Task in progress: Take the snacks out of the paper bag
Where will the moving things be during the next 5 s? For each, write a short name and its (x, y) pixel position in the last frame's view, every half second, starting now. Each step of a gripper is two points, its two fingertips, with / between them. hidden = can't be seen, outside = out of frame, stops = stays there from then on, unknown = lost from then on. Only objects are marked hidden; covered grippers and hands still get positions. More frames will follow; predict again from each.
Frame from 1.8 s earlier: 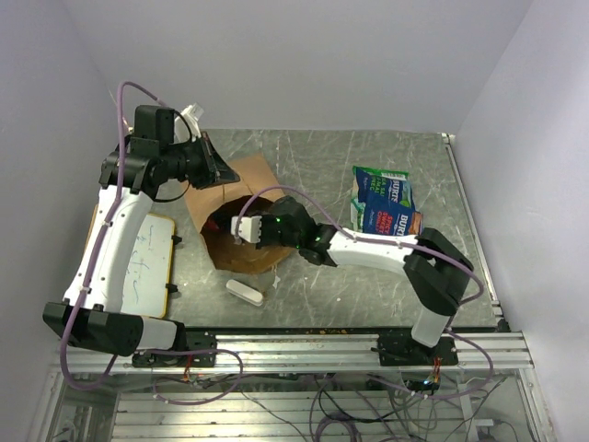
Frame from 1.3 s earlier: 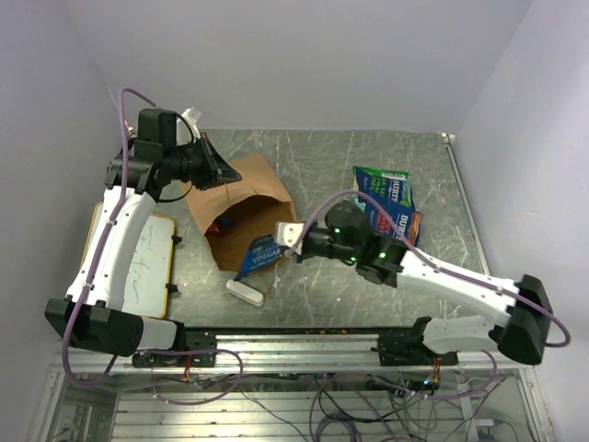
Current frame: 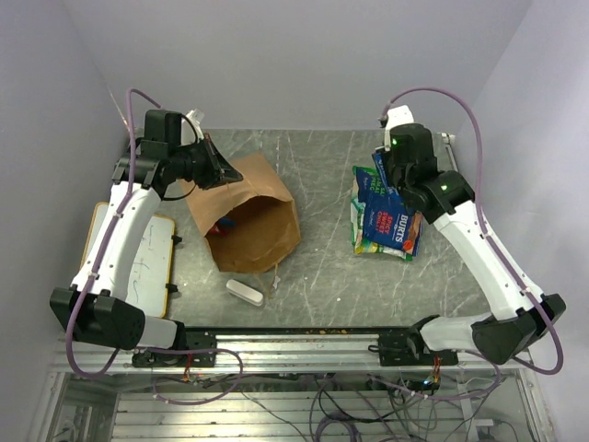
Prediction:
blue Kettle chip bag: (387, 175) (386, 179) (383, 180) (382, 183) (383, 190) (387, 197) (388, 200) (389, 202) (392, 206) (394, 211) (396, 212)
robot's right gripper: (396, 165)/(397, 165) (393, 169)/(395, 169) (382, 170)/(384, 170) (382, 175)/(383, 175) (391, 186)/(392, 186) (398, 195)/(399, 195) (402, 205)/(403, 206) (401, 207)/(408, 209) (405, 192)/(427, 198) (390, 181)/(418, 181) (321, 215)/(342, 203)

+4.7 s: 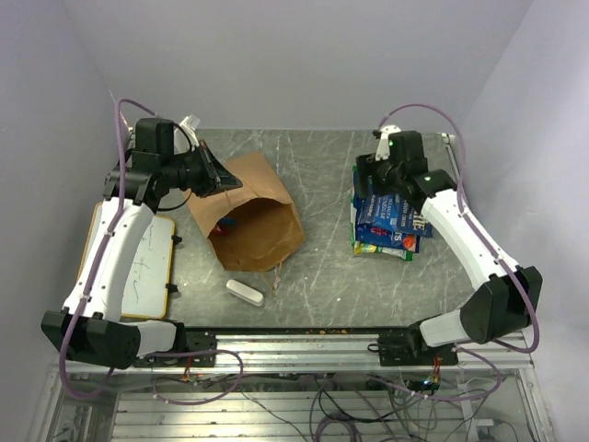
brown paper bag: (245, 212) (243, 214) (241, 215) (239, 216) (236, 214) (233, 211) (231, 210) (232, 213) (231, 213) (240, 220) (243, 222)
robot's left gripper: (241, 183)/(241, 183) (238, 186)/(238, 186) (236, 190)/(236, 190) (238, 190)/(238, 190) (241, 196)/(241, 196) (240, 195)/(240, 195) (243, 200)/(243, 200) stops
robot's right gripper: (357, 187)/(383, 182) (296, 245)/(306, 217) (255, 268)/(257, 248) (223, 237)/(228, 223) (213, 228)/(217, 215) (240, 228)/(245, 215) (233, 240)/(238, 227) (213, 246)/(215, 228) (219, 225)/(219, 223) (239, 238)/(239, 237) (249, 247)/(249, 246)

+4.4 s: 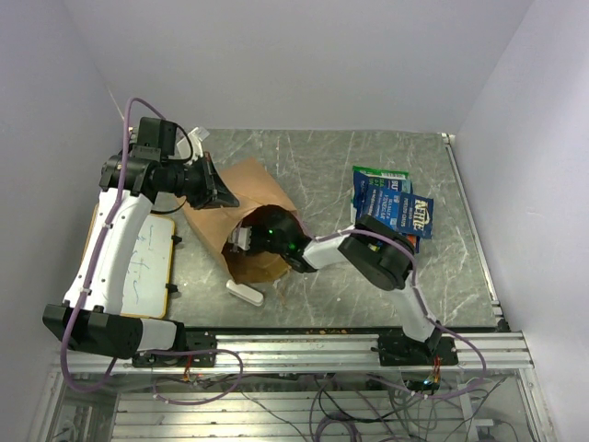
small red snack packet: hidden hidden (250, 246) (279, 228) (318, 201) (357, 174) hidden hidden hidden (393, 204) (393, 204)
robot's left gripper: (239, 202)/(239, 202) (241, 202)/(241, 202) (244, 205)/(244, 205) (247, 197)/(247, 197) (247, 196)/(247, 196) (247, 195)/(247, 195) (248, 194)/(248, 194) (247, 198)/(247, 198) (245, 201)/(245, 201) (244, 199)/(244, 199) (243, 192)/(243, 192)
robot's right gripper: (235, 233)/(235, 232) (249, 248)/(250, 247) (249, 247)/(249, 245) (268, 259)/(268, 258) (289, 240)/(289, 239) (349, 171)/(350, 170) (388, 189)/(389, 189) (384, 196)/(388, 196) (356, 191)/(378, 188) (286, 257)/(296, 235) (256, 263)/(259, 238)

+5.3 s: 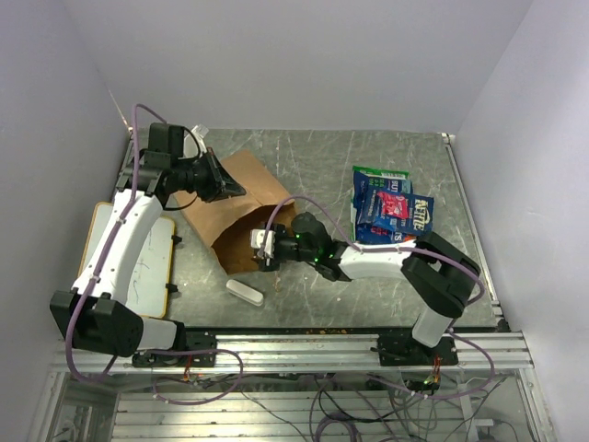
brown paper bag: (237, 212) (237, 211) (240, 209) (240, 210) (237, 211) (231, 208) (228, 206) (232, 208) (236, 210) (238, 209) (250, 203)
small light blue candy packet: hidden (229, 218) hidden hidden hidden hidden hidden hidden hidden hidden (316, 195)
robot's left gripper: (245, 191)/(245, 191) (248, 185)/(248, 185) (267, 189)/(267, 189) (260, 198)/(260, 198) (259, 199)/(259, 199) (258, 201)/(258, 201) (257, 204)/(257, 204) (255, 203)/(255, 203) (256, 200)/(256, 200) (263, 182)/(263, 182) (279, 156)/(279, 156)
robot's right gripper: (251, 259)/(253, 235) (246, 256)/(248, 233) (255, 252)/(258, 229) (247, 255)/(249, 232) (230, 237)/(233, 216) (221, 227)/(223, 211) (215, 226)/(215, 209) (212, 206)/(212, 204) (250, 206)/(251, 205) (278, 227)/(278, 226) (330, 200)/(331, 199)

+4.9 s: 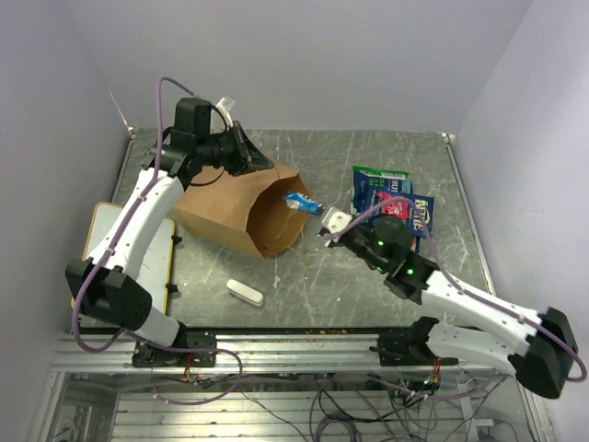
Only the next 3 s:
brown paper bag: (241, 205) (289, 190) (292, 189) (296, 188) (293, 189) stops
small light blue candy packet: (303, 203) (375, 164) (399, 168) (402, 194) (400, 209) stops
robot's left gripper: (274, 165)/(274, 165) (290, 114)/(290, 114) (255, 163)/(255, 163) (244, 164)/(259, 149) (232, 175)/(253, 162) (214, 161)/(239, 150) (182, 139)/(211, 125)
robot's right gripper: (317, 208)/(318, 207) (394, 164)/(395, 164) (405, 172)/(406, 172) (405, 191)/(406, 192) (402, 214)/(406, 216) (395, 186)/(428, 195) (368, 133)/(407, 136)

